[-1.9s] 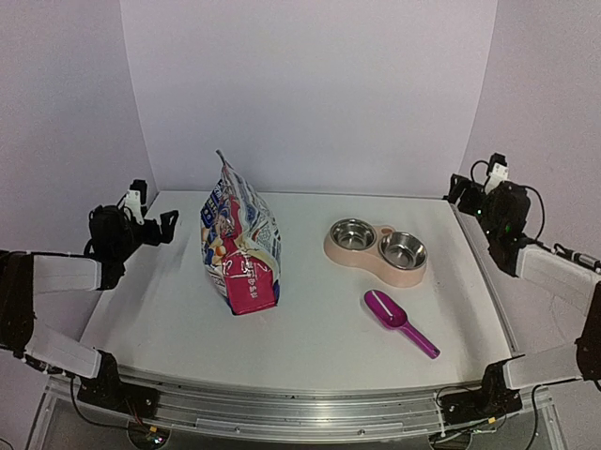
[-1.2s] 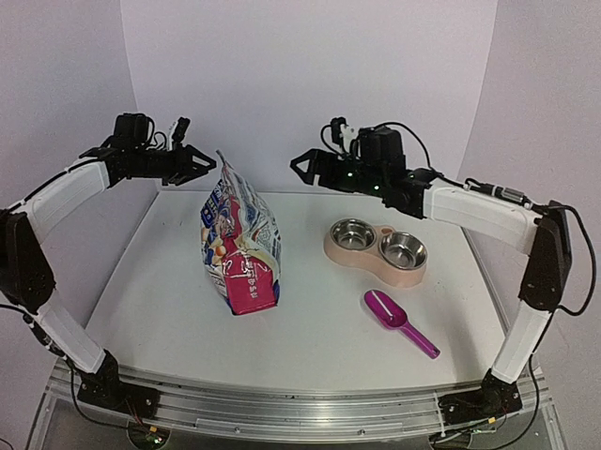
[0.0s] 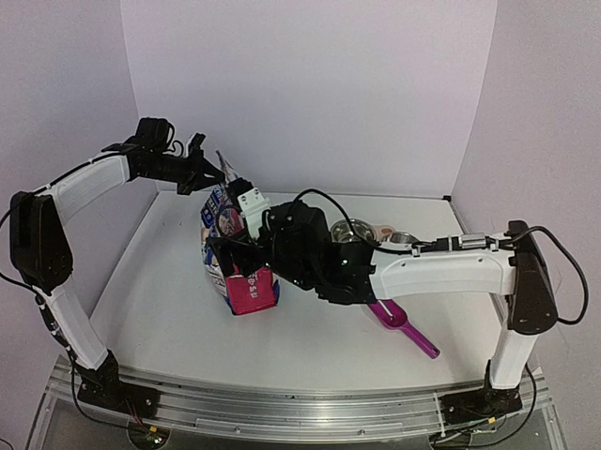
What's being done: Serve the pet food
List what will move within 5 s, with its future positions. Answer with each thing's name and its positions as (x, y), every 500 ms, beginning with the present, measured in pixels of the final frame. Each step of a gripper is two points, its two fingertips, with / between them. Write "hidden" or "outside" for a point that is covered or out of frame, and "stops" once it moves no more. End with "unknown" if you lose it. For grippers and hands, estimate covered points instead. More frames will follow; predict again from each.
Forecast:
pink and blue cat food bag: (240, 242) (240, 242) (249, 242) (265, 264) (275, 279) stops
robot's left gripper: (226, 177)/(226, 177) (223, 180)/(223, 180) (207, 165)/(215, 164) (209, 140)/(211, 159) (245, 207)/(241, 229) (250, 210)/(246, 235) (252, 217)/(249, 230) (251, 218)/(248, 234) (249, 218)/(245, 232) (252, 227)/(249, 236) (254, 217)/(252, 224)
robot's right gripper: (210, 240)/(249, 216) (222, 226)/(251, 210) (257, 214)/(257, 214) (293, 240)/(293, 240) (307, 253)/(307, 253) (301, 257)/(307, 246) (300, 256)/(307, 244) (296, 246)/(307, 228) (249, 179)/(278, 166) (254, 200)/(280, 193) (259, 210)/(275, 205)

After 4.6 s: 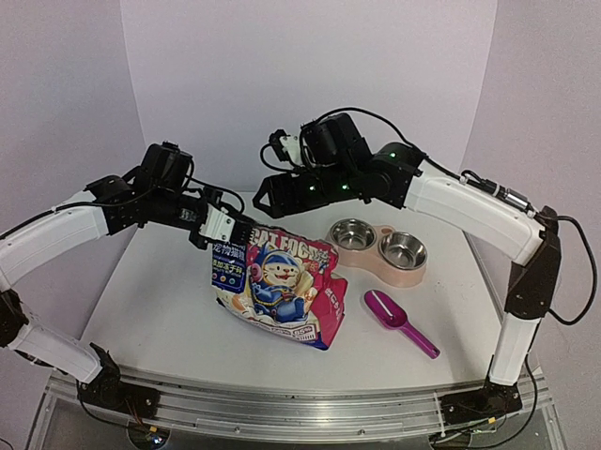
pink and blue cat food bag: (276, 280) (276, 280) (276, 280) (276, 280) (276, 280) (276, 280) (276, 278) (277, 271) stops
robot's left gripper: (252, 224)/(250, 234) (254, 217)/(252, 223) (255, 217)/(255, 217) (250, 219)/(250, 219) (249, 220)/(249, 220) (248, 220)/(248, 220) (247, 222)/(247, 222) (235, 235)/(235, 235) (218, 242)/(218, 242) stops
robot's right gripper: (255, 203)/(280, 197) (259, 211)/(274, 206) (255, 221)/(267, 217) (258, 212)/(269, 208) (251, 221)/(259, 217) (253, 217)/(259, 215) (256, 220)/(256, 220) (282, 202)/(282, 202) (286, 198)/(286, 198) (278, 207)/(294, 200) (283, 206)/(290, 204)

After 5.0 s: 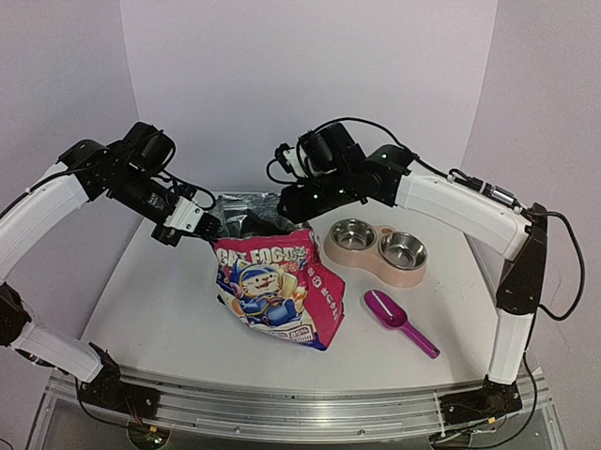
purple plastic scoop: (397, 319) (397, 319) (397, 319) (397, 319) (397, 319) (397, 319) (392, 271) (388, 184) (316, 147) (281, 167) (278, 165)
robot's left gripper: (218, 239)/(218, 239) (216, 238)/(216, 238) (217, 221)/(210, 239) (224, 202)/(212, 240) (217, 170)/(213, 212) (217, 165)/(214, 207) (218, 163)/(216, 203) (221, 137)/(222, 167) (263, 127)/(251, 160) (283, 131)/(263, 161) (293, 152)/(279, 172)
robot's right gripper: (282, 209)/(291, 205) (291, 186)/(291, 186) (355, 211)/(388, 209) (398, 290)/(426, 268) (420, 341)/(431, 315) (415, 348)/(422, 328) (412, 333)/(413, 331) (387, 211)/(391, 209) (304, 191)/(306, 187) (277, 217)/(279, 212) (274, 214)/(276, 210)

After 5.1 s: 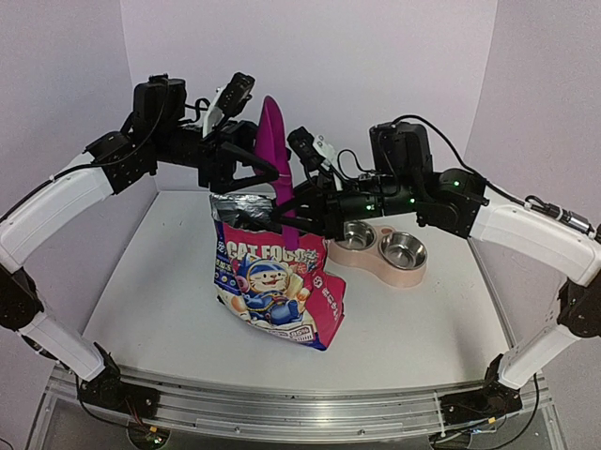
purple plastic scoop: (277, 165) (275, 160) (270, 142) (263, 129) (260, 124) (260, 124) (277, 127) (306, 131) (289, 172) hidden hidden
robot's left gripper: (292, 154)/(279, 172) (290, 150)/(281, 164) (283, 126)/(275, 141) (273, 112)/(263, 119) (271, 107)/(261, 114) (270, 106)/(261, 113) (250, 127)/(250, 152) (229, 125)/(233, 146) (251, 187)/(248, 207) (250, 203)/(250, 203) (250, 205)/(250, 205)
robot's right gripper: (273, 214)/(275, 210) (271, 211)/(273, 206) (263, 205)/(273, 187) (276, 178)/(288, 155) (263, 162)/(270, 151) (261, 165)/(263, 161) (291, 173)/(296, 168) (338, 172)/(343, 165) (338, 181)/(339, 171) (328, 194)/(326, 185) (304, 220)/(301, 212)

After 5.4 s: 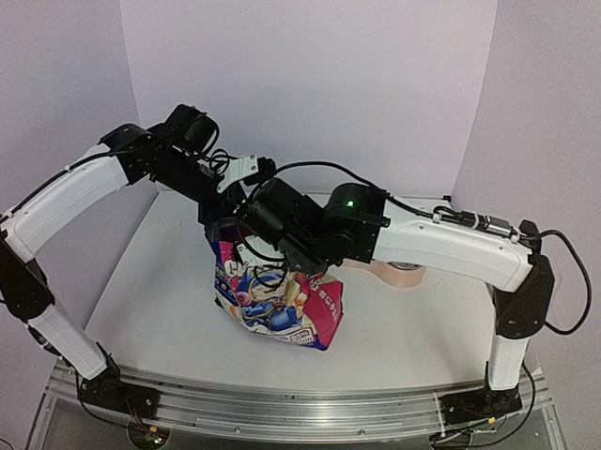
pink and blue cat food bag: (274, 281) (274, 290) (274, 297) (269, 301) (269, 295) (275, 298) (279, 296) stops
purple plastic scoop: hidden hidden hidden hidden hidden hidden (270, 254) (273, 253) (280, 252) (295, 247) (297, 245)
robot's left gripper: (255, 214)/(255, 214) (259, 224)/(259, 224) (261, 247)/(261, 247) (255, 241)/(255, 241) (253, 223)/(253, 223) (254, 220)/(254, 220) (255, 220)/(255, 220) (255, 218)/(255, 218) stops
robot's right gripper: (295, 227)/(292, 219) (302, 273)/(298, 265) (290, 294)/(288, 287) (278, 300)/(279, 292) (276, 291)/(278, 284) (280, 292)/(283, 285) (283, 269)/(288, 263) (294, 272)/(299, 265) (302, 271)/(307, 264) (325, 269)/(330, 261) (332, 265)/(336, 256)

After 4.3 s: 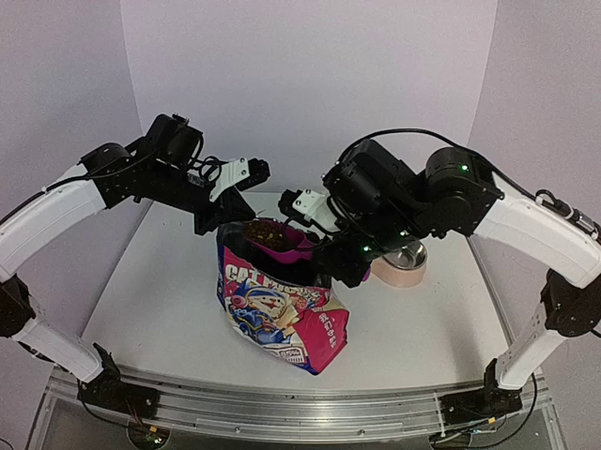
purple plastic scoop: (296, 246) (295, 249) (302, 236) (321, 208) (360, 190) (399, 206) (422, 230) (426, 243) (428, 248) stops
robot's right gripper: (317, 266)/(322, 259) (323, 270)/(327, 262) (337, 258)/(341, 249) (351, 236)/(355, 228) (370, 198)/(376, 194) (407, 233)/(413, 229) (425, 239)/(430, 236) (437, 256)/(441, 252) (440, 259)/(444, 255) stops

